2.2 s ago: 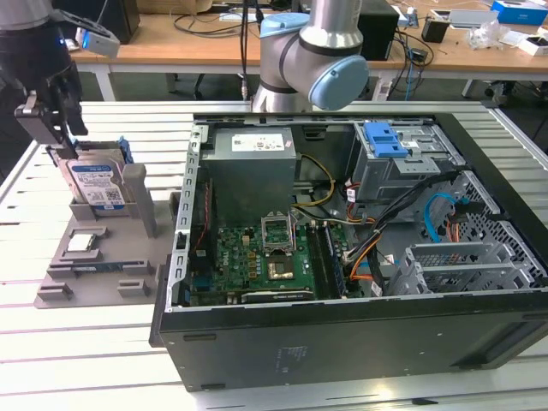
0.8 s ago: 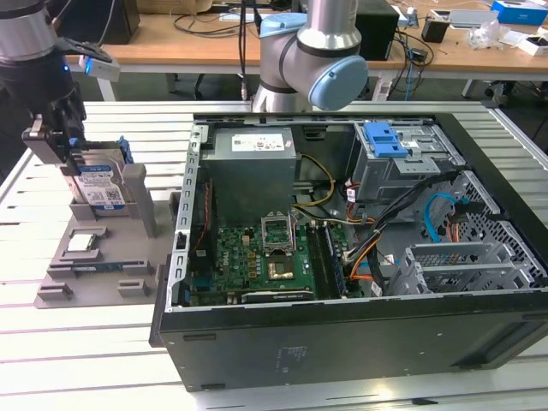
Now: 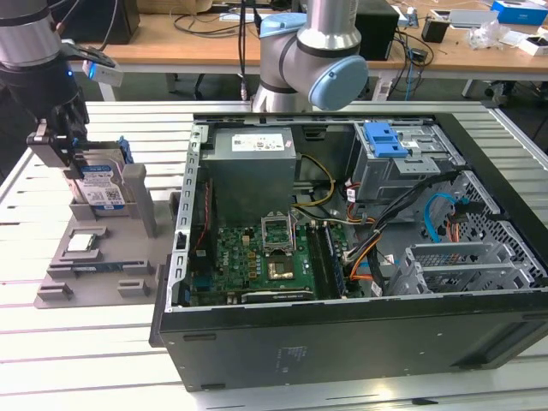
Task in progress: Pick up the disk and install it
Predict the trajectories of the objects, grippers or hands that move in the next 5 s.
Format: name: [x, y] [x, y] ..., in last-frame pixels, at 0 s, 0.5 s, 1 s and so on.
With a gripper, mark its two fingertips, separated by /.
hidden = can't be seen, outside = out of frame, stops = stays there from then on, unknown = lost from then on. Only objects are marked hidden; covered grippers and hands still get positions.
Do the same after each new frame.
hard drive in blue caddy: [96, 179] [96, 178] [97, 178] [98, 177] [98, 177] [98, 177] [97, 176] [96, 174] [96, 171] [95, 169] [93, 164]
gripper: [86, 156]/[77, 178] [86, 157]/[77, 178] [86, 159]/[78, 177] [85, 163]/[81, 175] [85, 163]/[81, 175] [85, 163]/[81, 175] [86, 163]/[81, 175] [85, 163]/[81, 174] [84, 160]/[80, 172] [82, 154]/[77, 166] [80, 149]/[75, 161]

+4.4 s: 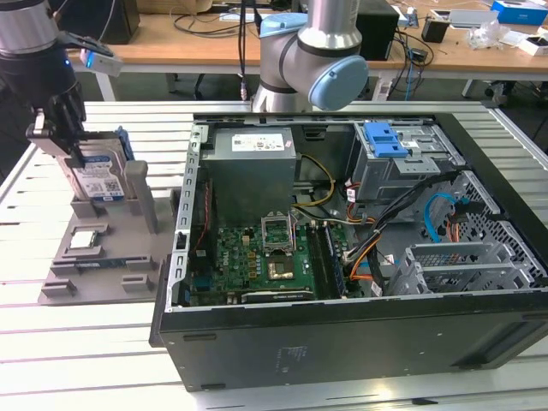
hard drive in blue caddy: [95, 170] [93, 165] [91, 160] [90, 155] [88, 151] [85, 145] [83, 139] [81, 133] [78, 123] [75, 114] [71, 104]
gripper: [83, 155]/[78, 167] [80, 150]/[76, 162] [78, 144]/[73, 156] [76, 139]/[70, 151] [74, 135]/[68, 147] [71, 128]/[65, 140] [67, 121]/[62, 133] [65, 115]/[59, 126] [60, 105]/[54, 116] [56, 94]/[49, 105] [51, 84]/[44, 95]

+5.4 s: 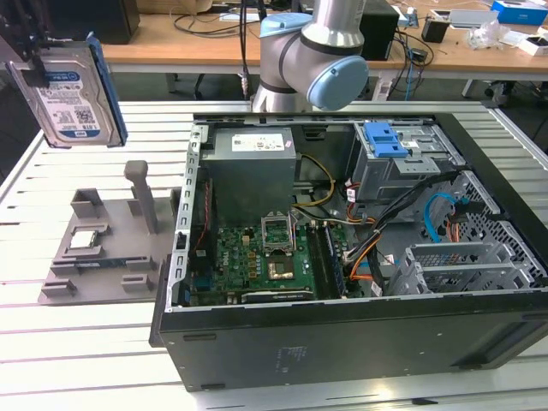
hard drive in blue caddy: [68, 95] [64, 81] [59, 68] [56, 59] [53, 50] [63, 50] [73, 50] [83, 50] [93, 50] [105, 49] [119, 49]
gripper: [48, 76]/[41, 87] [43, 63]/[35, 73] [34, 43]/[26, 53] [28, 27]/[19, 37] [27, 25]/[18, 34] [28, 25]/[19, 34] [39, 25]/[30, 34] [54, 25]/[46, 34] [68, 25]/[61, 35] [84, 25]/[78, 35] [101, 25]/[95, 35]

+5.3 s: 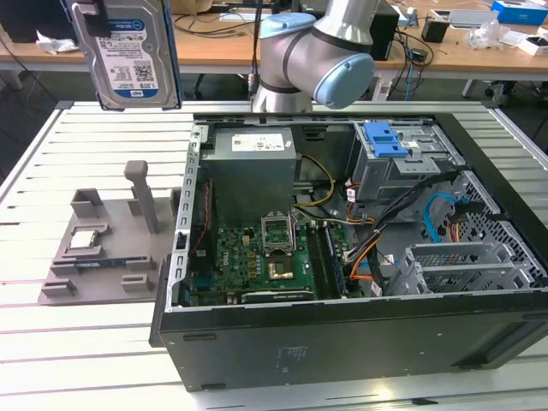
hard drive in blue caddy: [128, 49] [138, 49] [148, 49] [159, 49] [172, 49] [185, 49] [203, 49] [217, 49] [229, 49] [245, 49] [263, 49]
gripper: [107, 25]/[102, 35] [120, 26]/[115, 35] [131, 26]/[127, 35] [143, 26]/[139, 35] [156, 26]/[153, 35] [169, 26]/[167, 36] [189, 26]/[187, 36] [200, 27]/[200, 36] [212, 27]/[211, 36] [225, 27]/[226, 36] [244, 27]/[245, 36]

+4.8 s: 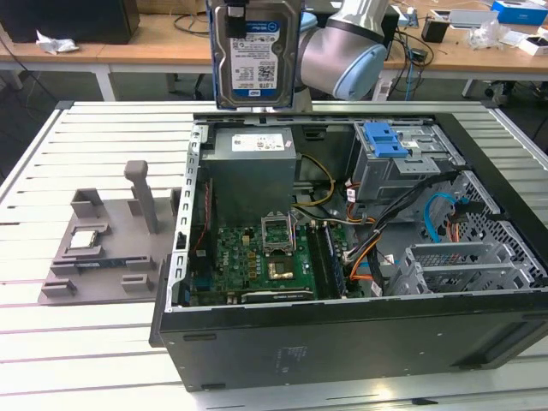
hard drive in blue caddy: [256, 49] [274, 49] [291, 49] [307, 49] [322, 49] [337, 50] [342, 50] [345, 53] [348, 57] [351, 64] [354, 70]
gripper: [237, 27]/[238, 36] [253, 27]/[255, 37] [273, 28]/[275, 37] [289, 28]/[292, 37] [303, 28]/[307, 37] [320, 29]/[325, 38] [326, 29]/[331, 38] [327, 31]/[332, 40] [330, 36]/[334, 45] [333, 42]/[338, 52] [335, 48]/[340, 59]

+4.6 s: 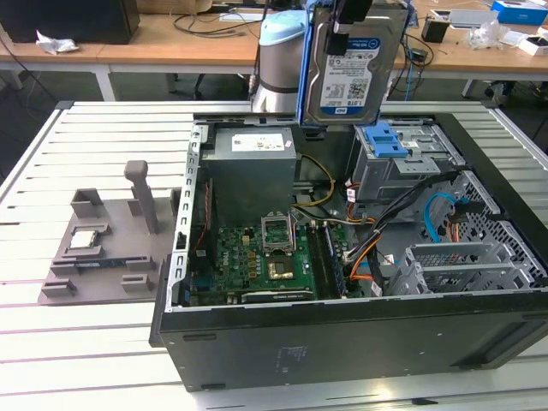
hard drive in blue caddy: [352, 65] [355, 72] [357, 78] [360, 85] [364, 93] [368, 101] [371, 108] [374, 114] [376, 120] [379, 127] [382, 134]
gripper: [333, 43]/[338, 53] [336, 49]/[341, 60] [338, 55]/[343, 67] [340, 61]/[345, 73] [343, 71]/[350, 84] [346, 77]/[352, 91] [348, 83]/[355, 97] [351, 89]/[358, 104] [353, 95]/[360, 110] [355, 100]/[363, 116] [359, 108]/[367, 125]

